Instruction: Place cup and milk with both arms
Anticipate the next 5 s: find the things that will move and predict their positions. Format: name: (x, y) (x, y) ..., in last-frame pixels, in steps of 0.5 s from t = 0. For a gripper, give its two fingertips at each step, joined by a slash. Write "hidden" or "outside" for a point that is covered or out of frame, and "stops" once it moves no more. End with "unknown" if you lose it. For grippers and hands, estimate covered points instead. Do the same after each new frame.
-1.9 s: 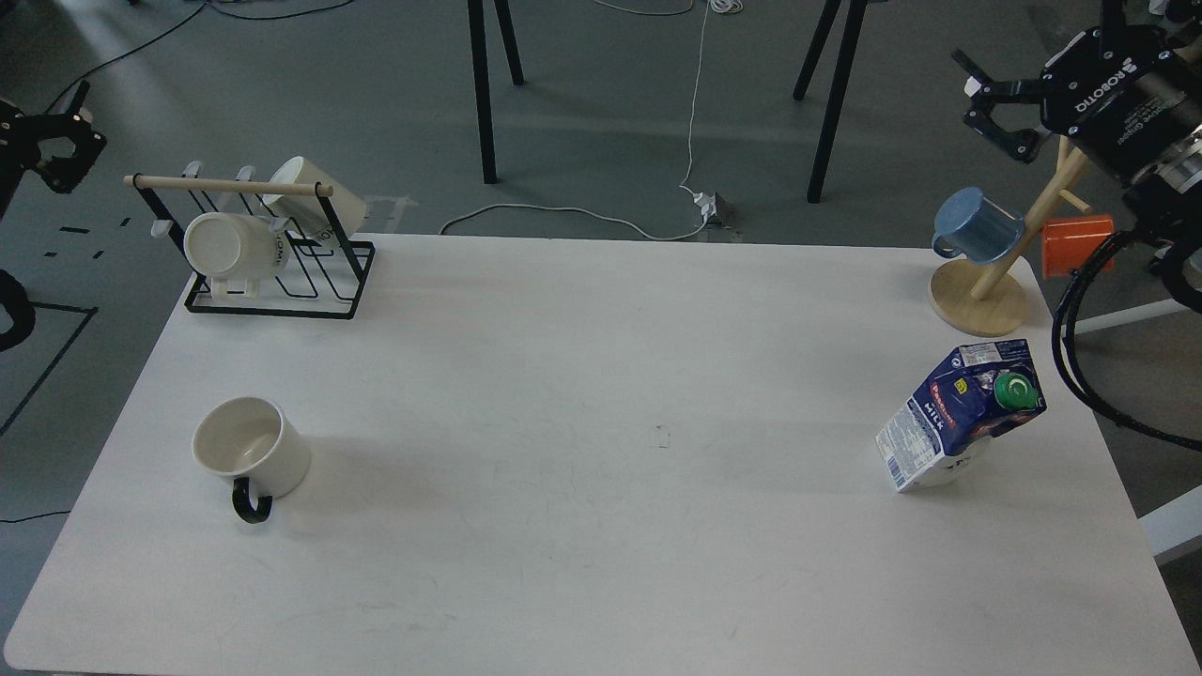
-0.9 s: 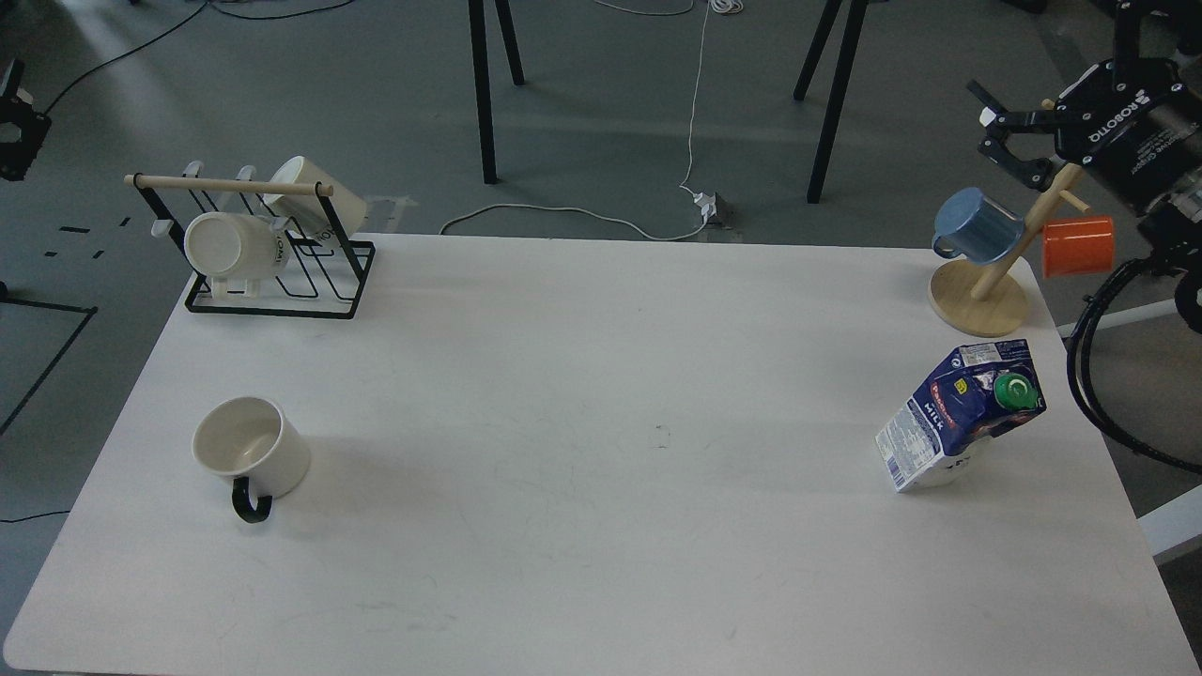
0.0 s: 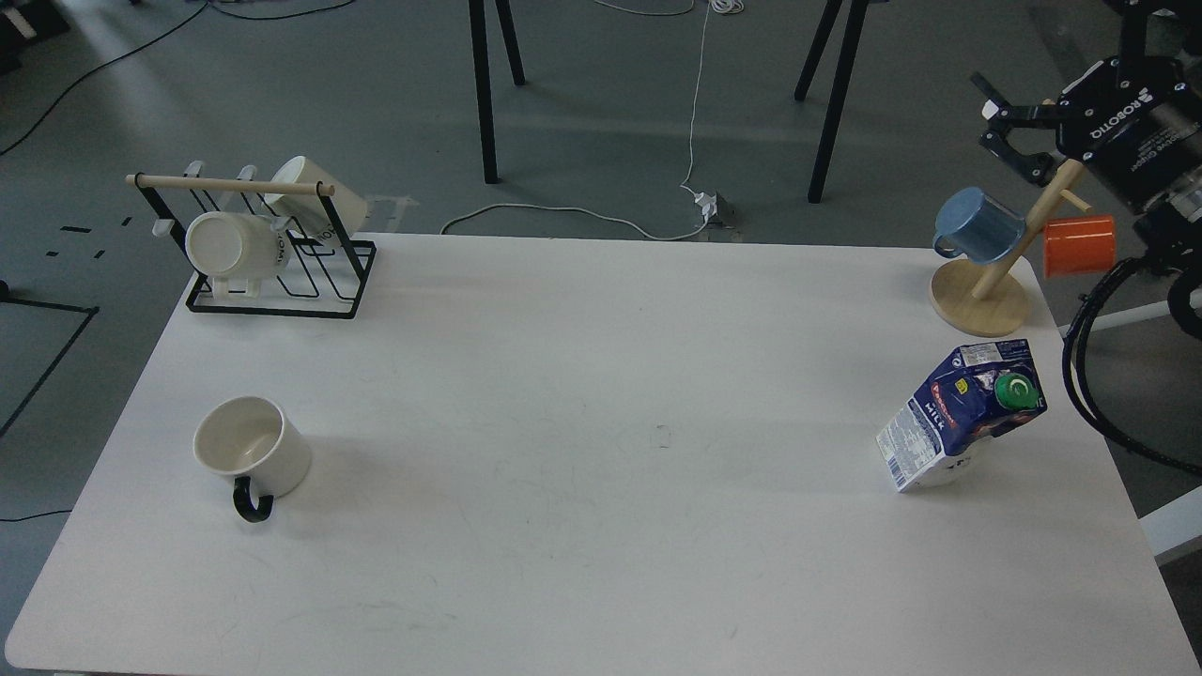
white mug with black handle: (252, 453) (252, 453) (252, 453) (252, 453) (252, 453) (252, 453) (261, 441) (339, 425) (546, 447) (594, 467) (602, 482)
robot's left gripper: (47, 30)/(4, 69) (197, 192)/(133, 194) (236, 342)/(173, 334) (217, 419)/(151, 413) (239, 447)/(176, 445) (217, 442)/(213, 442) (221, 416)/(220, 416) (276, 334)/(275, 334) (550, 403)/(550, 402) (575, 430)/(574, 429) (597, 449)/(590, 440)
robot's right gripper: outside/(973, 82) outside/(975, 84) (1071, 9)/(974, 97) (1067, 20)/(972, 106) (1066, 29)/(972, 114) (1070, 37)/(976, 121) (1070, 39)/(977, 124) (1071, 41)/(978, 125) (1082, 45)/(989, 128) (1088, 48)/(995, 131) (1088, 54)/(996, 136)

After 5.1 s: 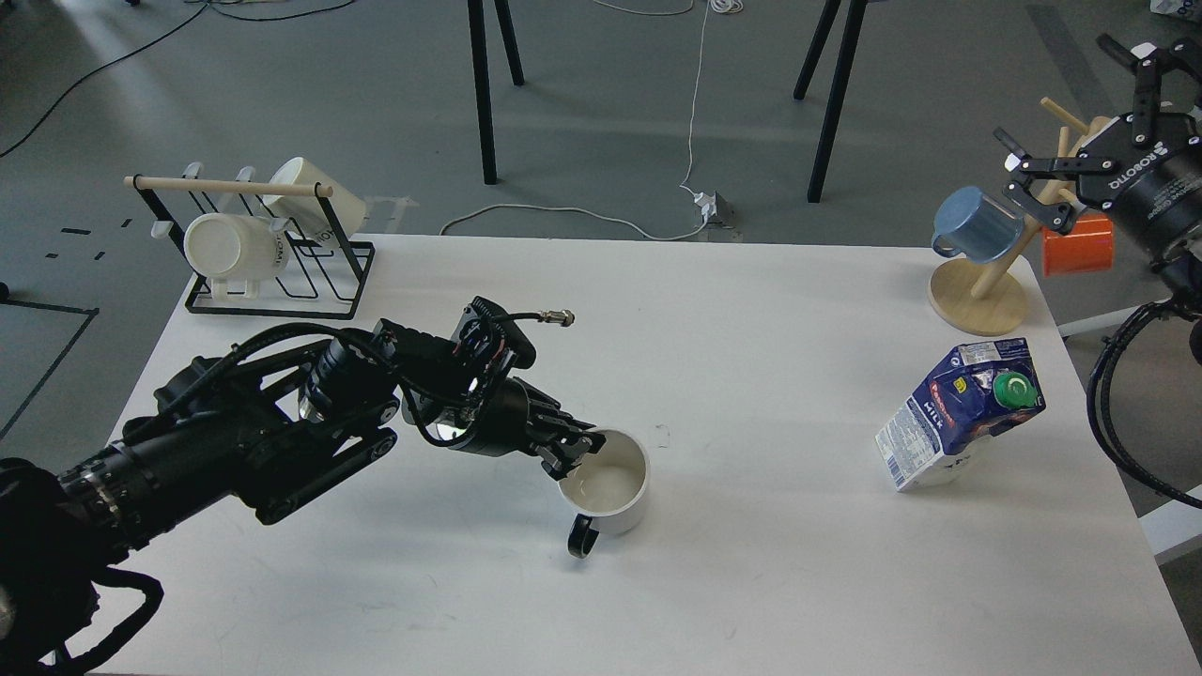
robot's left gripper: (595, 450)/(583, 436) (602, 437)/(564, 407) (488, 299)/(455, 317) (293, 173)/(308, 236) (270, 199)/(294, 262) (270, 227)/(293, 290) (279, 241)/(301, 304) (279, 255)/(300, 318) (268, 271)/(288, 333) (270, 275)/(290, 338) (269, 286)/(287, 348)
robot's right gripper: (1087, 56)/(995, 138) (1087, 54)/(994, 136) (1130, 25)/(1031, 113) outside outside outside (1160, 555)/(1076, 552) (1085, 484)/(1003, 495) (1045, 473)/(967, 487) (1020, 448)/(944, 462) (1011, 433)/(934, 447)

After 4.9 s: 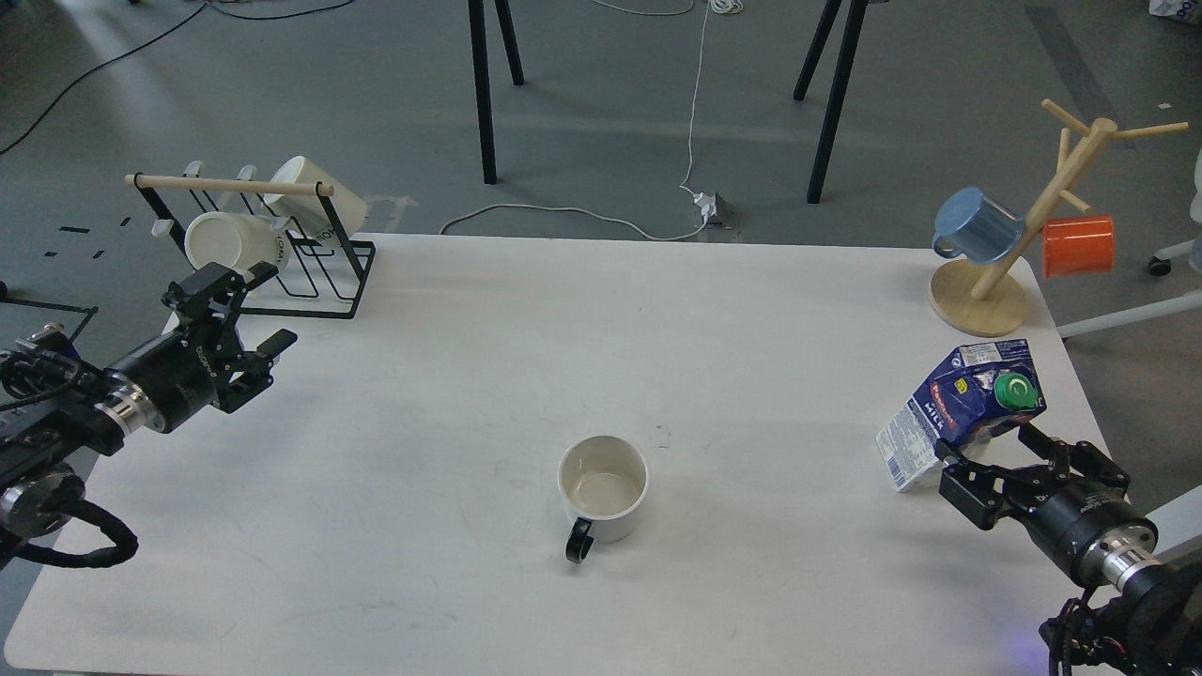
blue milk carton with green cap: (960, 415) (956, 413) (958, 417) (958, 415) (893, 425) (804, 442) (743, 454) (733, 463) (735, 477) stops
robot's right gripper: (1013, 434)/(937, 448) (981, 429)/(916, 439) (984, 426)/(921, 434) (968, 420)/(938, 424) (936, 398)/(907, 405) (792, 443)/(763, 457) (752, 456)/(721, 474) (757, 457)/(714, 481) (770, 470)/(700, 511) (802, 531)/(731, 572) (928, 582)/(856, 632)

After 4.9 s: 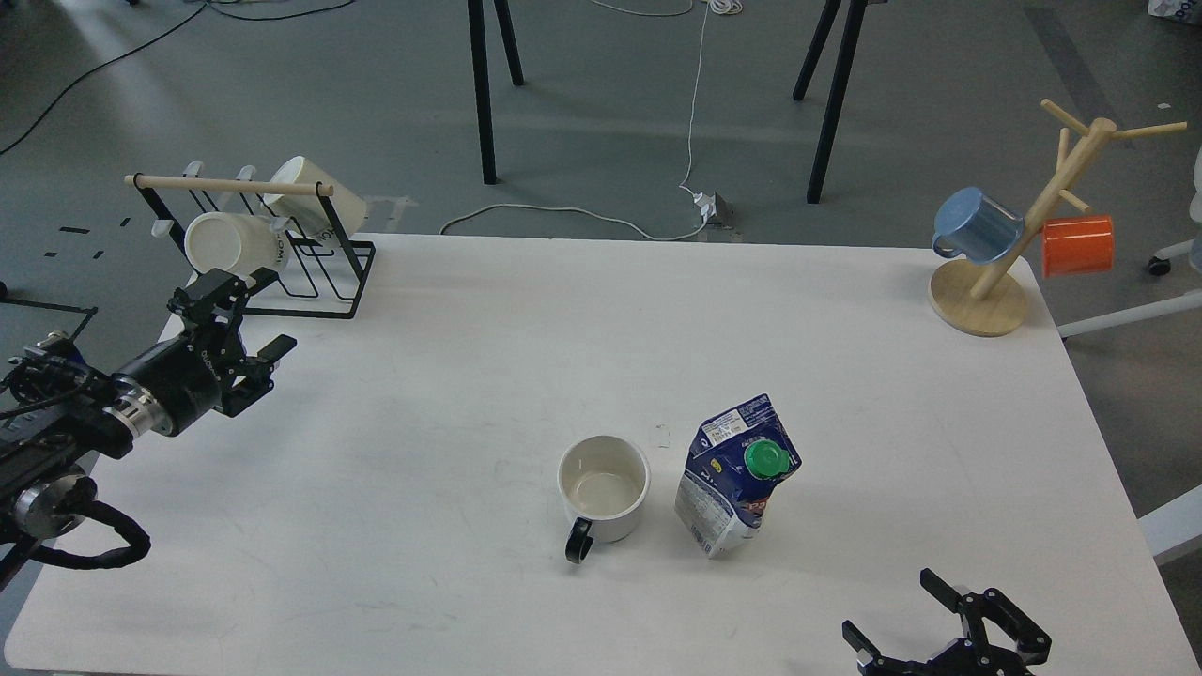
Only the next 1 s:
robot's right gripper: (911, 581)/(840, 630) (1048, 494)/(968, 543) (1148, 261)/(1043, 314)

